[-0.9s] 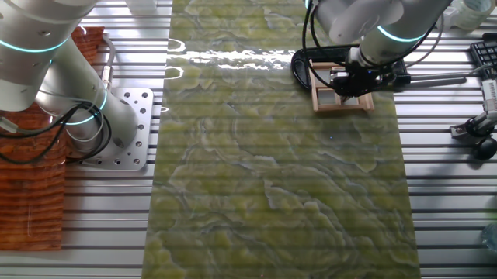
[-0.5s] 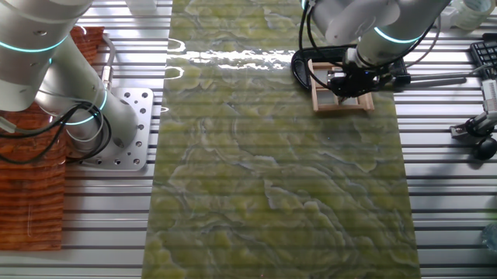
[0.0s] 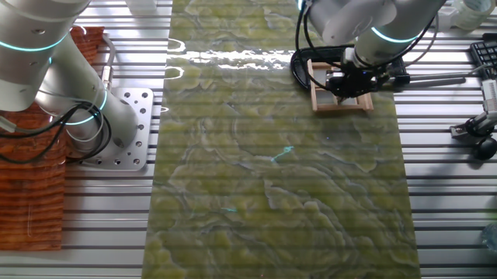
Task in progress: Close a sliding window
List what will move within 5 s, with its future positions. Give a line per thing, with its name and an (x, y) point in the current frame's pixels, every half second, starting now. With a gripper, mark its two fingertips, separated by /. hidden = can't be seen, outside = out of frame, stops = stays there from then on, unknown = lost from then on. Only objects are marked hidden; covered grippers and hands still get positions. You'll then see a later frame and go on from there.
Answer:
gripper: (339, 100)/(339, 100) (346, 95)/(346, 95) (347, 98)/(347, 98) (350, 98)/(350, 98) (352, 99)/(352, 99) (354, 98)/(354, 98) (354, 95)/(354, 95) (354, 82)/(354, 82) (362, 68)/(362, 68) (363, 66)/(363, 66) (365, 62)/(365, 62)

